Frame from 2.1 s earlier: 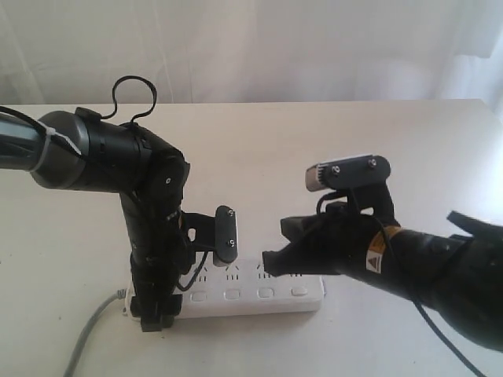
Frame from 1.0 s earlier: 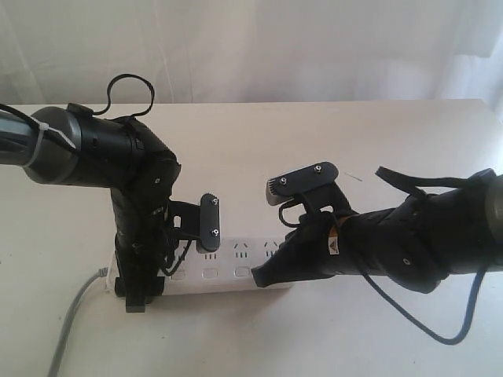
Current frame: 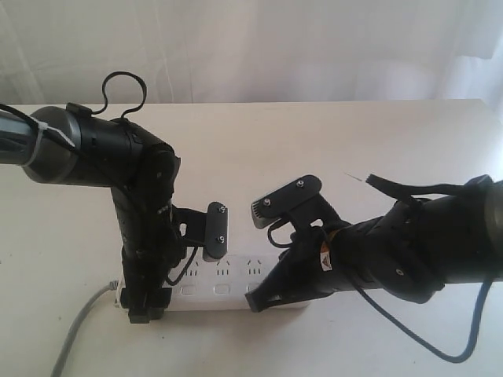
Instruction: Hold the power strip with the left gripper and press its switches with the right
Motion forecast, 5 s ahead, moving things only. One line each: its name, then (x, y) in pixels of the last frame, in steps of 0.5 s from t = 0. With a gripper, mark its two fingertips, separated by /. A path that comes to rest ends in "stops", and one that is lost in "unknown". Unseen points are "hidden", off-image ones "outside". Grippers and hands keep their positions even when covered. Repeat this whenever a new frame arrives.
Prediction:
robot's right gripper: (281, 269)/(281, 269) (286, 265)/(286, 265) (286, 274)/(286, 274) (283, 279)/(283, 279) (278, 293)/(278, 293) (280, 293)/(280, 293) (284, 294)/(284, 294) (294, 289)/(294, 289) (292, 286)/(292, 286) (302, 163)/(303, 163) (422, 61)/(422, 61)

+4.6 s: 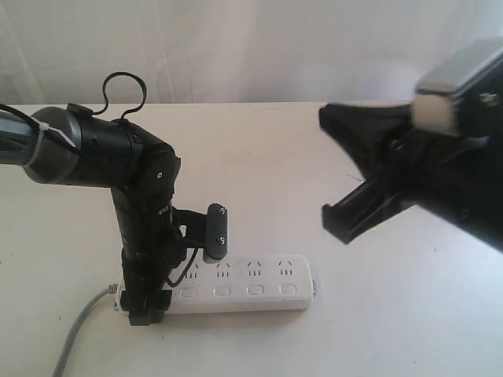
robot's left gripper: (195, 212)/(197, 265) (195, 213)/(199, 266) (189, 213)/(194, 275) (178, 137)/(190, 208) (130, 21)/(162, 85) outside (63, 110)/(66, 114) outside outside outside (5, 172)/(9, 175)
robot's right gripper: (324, 120)/(324, 120) (461, 40)/(461, 40) outside outside outside outside outside outside outside outside outside

